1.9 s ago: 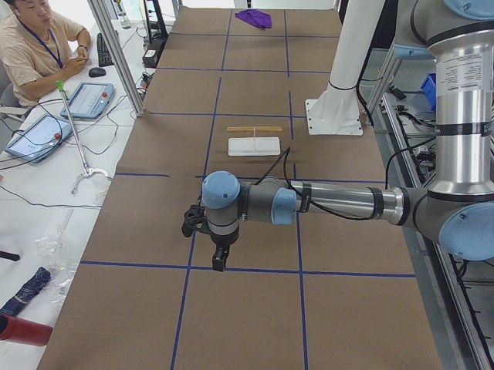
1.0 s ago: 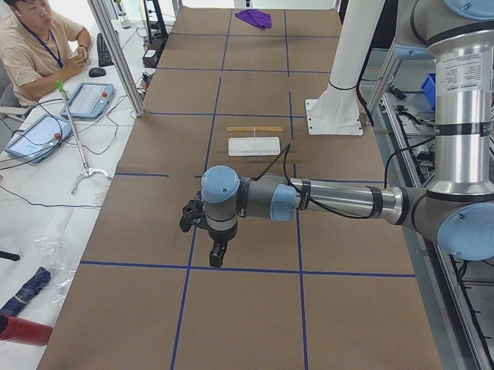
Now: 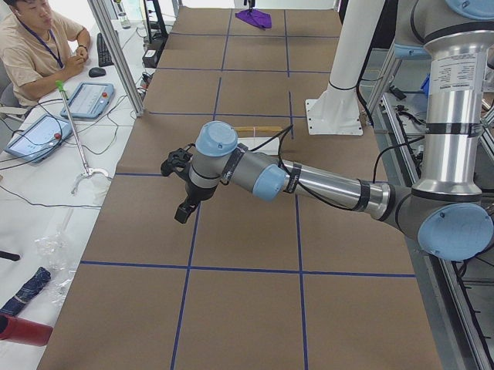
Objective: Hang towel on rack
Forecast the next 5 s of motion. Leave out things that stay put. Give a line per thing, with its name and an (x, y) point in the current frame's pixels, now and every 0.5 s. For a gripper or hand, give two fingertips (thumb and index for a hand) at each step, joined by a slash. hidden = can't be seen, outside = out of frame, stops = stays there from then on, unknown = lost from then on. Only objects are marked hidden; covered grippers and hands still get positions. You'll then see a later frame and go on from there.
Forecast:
purple towel: (255, 18) (255, 18) (255, 18) (255, 18) (255, 18) (250, 21) (243, 28) (233, 45) (231, 60) (235, 71) (237, 74)
left gripper: (179, 223)/(181, 219) (178, 220)/(181, 216) (177, 217)/(180, 213) (177, 217)/(179, 213) (177, 216)/(179, 212) (171, 208)/(174, 204) (166, 195)/(169, 191) (171, 174)/(174, 170) (185, 147)/(187, 144) (203, 120)/(206, 118) (215, 106)/(218, 104)
right gripper: (249, 11)/(253, 9) (255, 17)/(260, 16) (260, 22)/(266, 22) (264, 25)/(268, 24) (264, 23)/(266, 22) (255, 16)/(257, 16) (243, 12)/(245, 12) (232, 21)/(235, 21) (228, 33)/(231, 33) (231, 43)/(234, 43) (237, 43)/(240, 43)

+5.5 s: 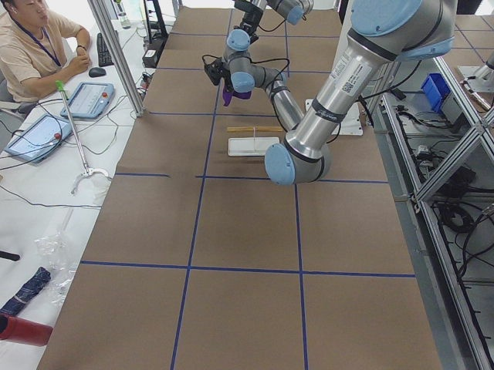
purple towel: (239, 78) (240, 78) (240, 78) (241, 79) (239, 80) (239, 93) (239, 105) (241, 116) (242, 124) (243, 131) (243, 134)
left gripper: (226, 92)/(230, 90) (229, 90)/(233, 89) (232, 89)/(236, 87) (234, 88)/(239, 86) (235, 88)/(239, 87) (235, 88)/(238, 87) (237, 94)/(240, 93) (241, 107)/(244, 106) (244, 130)/(247, 130) (245, 149)/(248, 148) (236, 166)/(240, 164)
right gripper: (242, 44)/(245, 44) (242, 44)/(245, 44) (243, 44)/(246, 44) (244, 45)/(247, 45) (244, 45)/(247, 45) (243, 45)/(252, 46) (240, 43)/(249, 46) (234, 38)/(242, 44) (237, 25)/(241, 30) (239, 16)/(242, 20) (241, 14)/(243, 18)

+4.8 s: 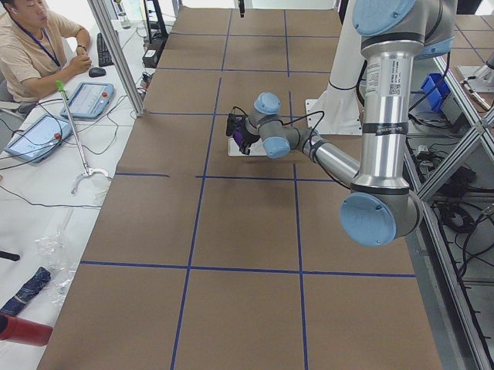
left gripper: (243, 153)/(247, 153) (229, 179)/(232, 176) (215, 206)/(218, 200) (212, 228)/(214, 222) (214, 248)/(216, 242) (217, 269)/(218, 263) (213, 269)/(216, 263) (212, 267)/(214, 261) stops
hand on the left: (84, 55)/(90, 59) (84, 55)/(90, 59) (84, 55)/(90, 59) (84, 55)/(90, 59) (84, 55)/(90, 59) (84, 55)/(90, 59) (78, 49)/(83, 51) (70, 61)/(75, 67) (63, 74)/(66, 83) (61, 78)/(64, 89) (60, 77)/(65, 88)
hand on the right: (78, 52)/(82, 58) (78, 52)/(81, 58) (77, 52)/(81, 58) (77, 52)/(81, 58) (77, 52)/(81, 58) (77, 52)/(81, 58) (75, 52)/(78, 59) (72, 54)/(76, 60) (70, 55)/(73, 61) stops

